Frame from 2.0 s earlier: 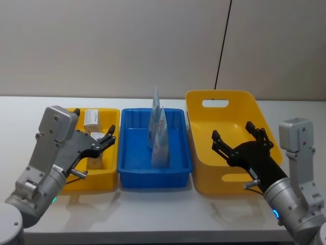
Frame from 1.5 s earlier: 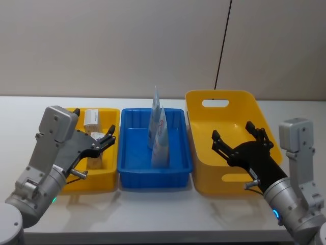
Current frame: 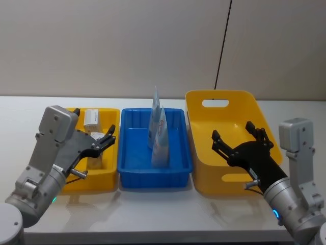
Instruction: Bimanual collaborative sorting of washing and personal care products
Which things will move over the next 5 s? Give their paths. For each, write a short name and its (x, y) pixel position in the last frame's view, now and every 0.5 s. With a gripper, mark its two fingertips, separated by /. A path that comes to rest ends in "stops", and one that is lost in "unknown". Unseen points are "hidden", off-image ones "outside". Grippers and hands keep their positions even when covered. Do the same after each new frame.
robot's left gripper: (79, 111)/(112, 127) (86, 104)/(118, 120) (98, 106)/(128, 122) (97, 115)/(126, 132) (92, 125)/(121, 141) (90, 131)/(120, 145) (87, 134)/(117, 146) (84, 136)/(114, 147) (82, 138)/(112, 148) (83, 140)/(113, 150) (83, 145)/(112, 154)

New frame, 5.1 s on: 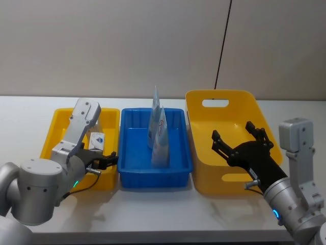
white soap box: (95, 151) (95, 151) (95, 151) (96, 150) (97, 150) (97, 150) (97, 150) (96, 148) (93, 142) (85, 128) (87, 125)
robot's left gripper: (83, 145)/(112, 155) (82, 146)/(112, 156) (83, 146)/(110, 155) (90, 148)/(104, 153) (91, 149)/(102, 153) (91, 149)/(102, 153) (91, 149)/(102, 153) (91, 149)/(103, 153) (88, 139)/(99, 144) (76, 122)/(87, 128) (79, 117)/(90, 124)

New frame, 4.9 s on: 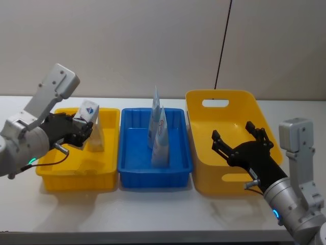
white soap box: (84, 125) (101, 127) (122, 136) (145, 155) (164, 179) (173, 191) (175, 193) stops
robot's left gripper: (77, 117)/(88, 124) (91, 118)/(101, 127) (114, 128)/(122, 139) (137, 145)/(143, 158) (158, 170)/(161, 186) (166, 182)/(167, 198) stops
robot's right gripper: (215, 132)/(248, 122) (215, 132)/(248, 122) (215, 132)/(248, 122) (215, 132)/(248, 122) (215, 132)/(248, 122) (215, 132)/(248, 122) (215, 132)/(248, 122) (214, 133)/(247, 123) (208, 141)/(238, 126) (205, 157)/(229, 134) (205, 180)/(222, 149)

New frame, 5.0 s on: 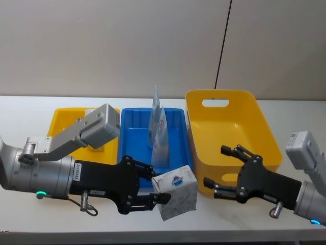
robot's left gripper: (167, 181)/(168, 197) (167, 181)/(168, 197) (167, 181)/(168, 197) (167, 181)/(168, 197) (167, 181)/(168, 197) (167, 181)/(168, 197) (167, 181)/(168, 197) (167, 181)/(168, 197) (166, 181)/(168, 196) (167, 179)/(169, 199) (166, 172)/(170, 209)
robot's right gripper: (205, 180)/(222, 149) (211, 211)/(218, 173) (216, 230)/(216, 189) (207, 224)/(209, 182) (196, 218)/(199, 177) (187, 215)/(189, 173) (179, 215)/(181, 173) (174, 210)/(176, 175) (174, 201)/(174, 184) (173, 200)/(174, 185) (174, 201)/(175, 187)

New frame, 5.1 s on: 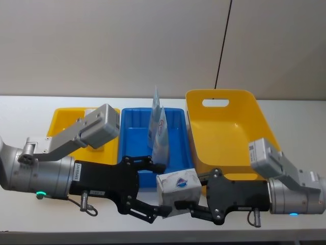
white soap box: (179, 193) (190, 189) (203, 175) (220, 152) (234, 135) (245, 124) (252, 116) (248, 122) (246, 126) (227, 144) (224, 148)
robot's left gripper: (165, 170)/(169, 210) (153, 158)/(162, 195) (135, 144)/(151, 176) (122, 134)/(142, 162) (116, 130)/(138, 157) (114, 129)/(137, 155) stops
robot's right gripper: (176, 201)/(176, 187) (186, 198)/(187, 185) (199, 182)/(202, 170) (216, 158)/(222, 147) (233, 134)/(241, 126) (245, 120)/(255, 115) (246, 119)/(256, 116) (242, 125)/(252, 123) (240, 128)/(251, 126) (232, 130)/(257, 125) (229, 131)/(260, 125)

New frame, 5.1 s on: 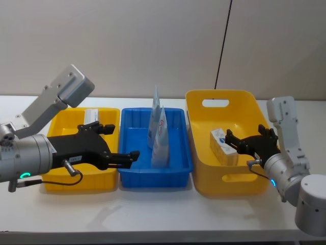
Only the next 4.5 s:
robot's right gripper: (229, 131)/(259, 125) (213, 130)/(243, 122) (190, 130)/(220, 121) (171, 135)/(201, 125) (156, 141)/(185, 129) (146, 143)/(175, 129) (144, 141)/(172, 127) (145, 138)/(174, 125) (148, 135)/(172, 124) (155, 132)/(166, 127)

